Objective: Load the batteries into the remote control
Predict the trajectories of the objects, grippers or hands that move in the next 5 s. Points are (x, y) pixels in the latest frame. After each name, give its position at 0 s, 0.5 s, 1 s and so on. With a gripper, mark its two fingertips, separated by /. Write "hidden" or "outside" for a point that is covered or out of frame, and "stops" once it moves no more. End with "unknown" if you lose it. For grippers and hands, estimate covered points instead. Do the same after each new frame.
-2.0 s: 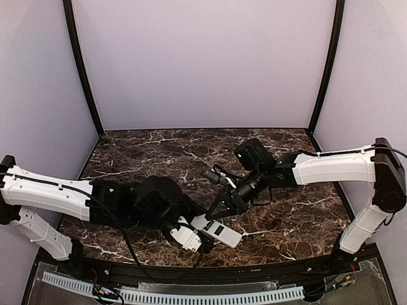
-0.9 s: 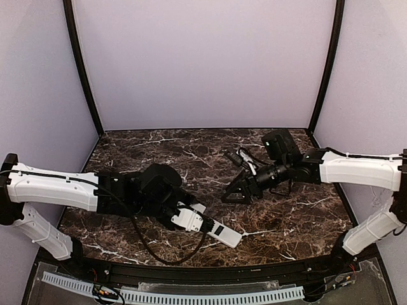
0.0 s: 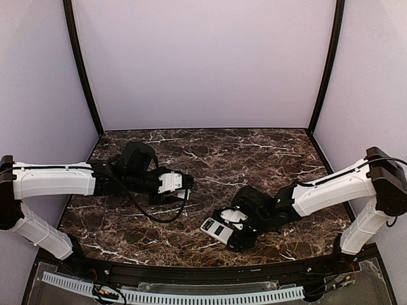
white remote control: (221, 233) (215, 220) (213, 200) (210, 201) stops
white battery cover: (182, 194) (177, 194) (185, 190) (192, 195) (193, 198) (195, 198) (197, 198) stops
left gripper: (181, 191)/(177, 199) (176, 190)/(172, 199) (184, 188)/(181, 198) (190, 192)/(188, 201) (191, 195)/(188, 204) (193, 195)/(189, 204) (194, 195)/(191, 204) (195, 195)/(192, 204) (196, 195)/(192, 205) (194, 193)/(190, 204) (192, 182)/(180, 193)
right gripper: (238, 236)/(230, 247) (234, 220)/(228, 231) (231, 200)/(225, 211) (228, 199)/(221, 210) (228, 200)/(222, 212) (229, 201)/(223, 213) (232, 202)/(225, 214) (232, 203)/(226, 214) (232, 203)/(226, 214) (232, 201)/(227, 213) (229, 195)/(236, 205)

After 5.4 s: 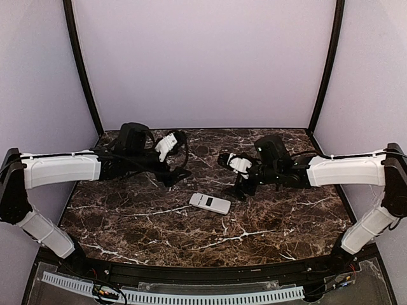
left gripper: (190, 173)/(173, 184) (184, 175)/(174, 187) (183, 189)/(173, 199) (189, 198)/(185, 203) (192, 200)/(188, 205) (193, 200)/(189, 205) (195, 203)/(190, 206) stops
right gripper: (227, 190)/(243, 199) (219, 201)/(238, 207) (228, 201)/(221, 213) (225, 200)/(216, 213) stops

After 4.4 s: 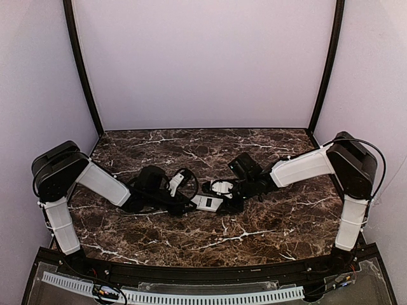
left gripper: (196, 204)/(191, 208) (197, 204)/(192, 208) (197, 203)/(193, 208) (198, 201)/(195, 205) (199, 200)/(196, 203) (197, 198)/(195, 201) (196, 197)/(193, 201) (195, 196)/(191, 200) (194, 195)/(189, 200) stops

